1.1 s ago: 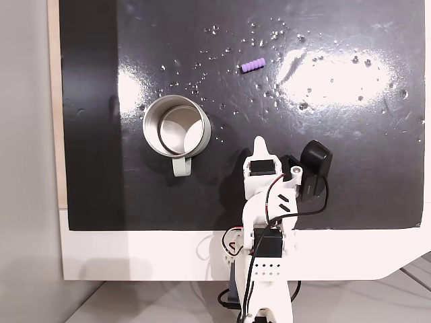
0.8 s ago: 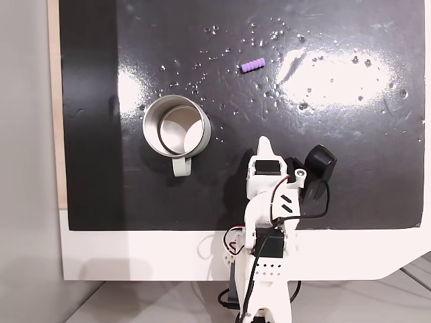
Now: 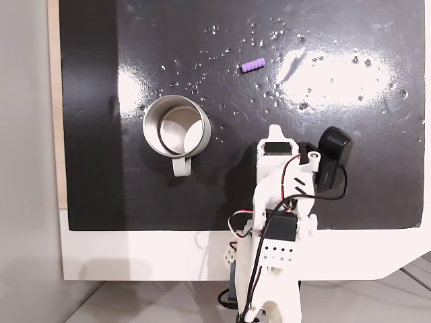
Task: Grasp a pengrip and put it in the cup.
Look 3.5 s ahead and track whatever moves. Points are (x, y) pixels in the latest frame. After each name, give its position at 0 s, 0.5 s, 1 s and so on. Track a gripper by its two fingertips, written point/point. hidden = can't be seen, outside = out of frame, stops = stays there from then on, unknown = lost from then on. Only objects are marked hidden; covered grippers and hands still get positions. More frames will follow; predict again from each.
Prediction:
gripper: (278, 132)/(278, 131) (279, 95)/(280, 82) (264, 81)/(265, 64) (257, 78)/(257, 61) (258, 76)/(258, 76) (261, 64)/(261, 64) (205, 95)/(205, 95) (173, 129)/(173, 129)

